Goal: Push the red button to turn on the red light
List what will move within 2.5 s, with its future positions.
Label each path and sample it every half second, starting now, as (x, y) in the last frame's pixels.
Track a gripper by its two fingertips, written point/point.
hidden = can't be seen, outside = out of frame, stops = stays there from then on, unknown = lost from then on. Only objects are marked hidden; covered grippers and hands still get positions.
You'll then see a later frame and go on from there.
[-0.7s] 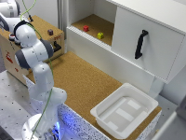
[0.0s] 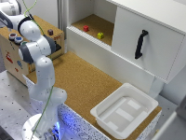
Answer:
gripper: (11, 27)/(9, 27) (11, 30)/(11, 30) (11, 30)/(11, 30) (9, 24)/(9, 24) (12, 31)/(12, 31) (10, 27)/(10, 27)

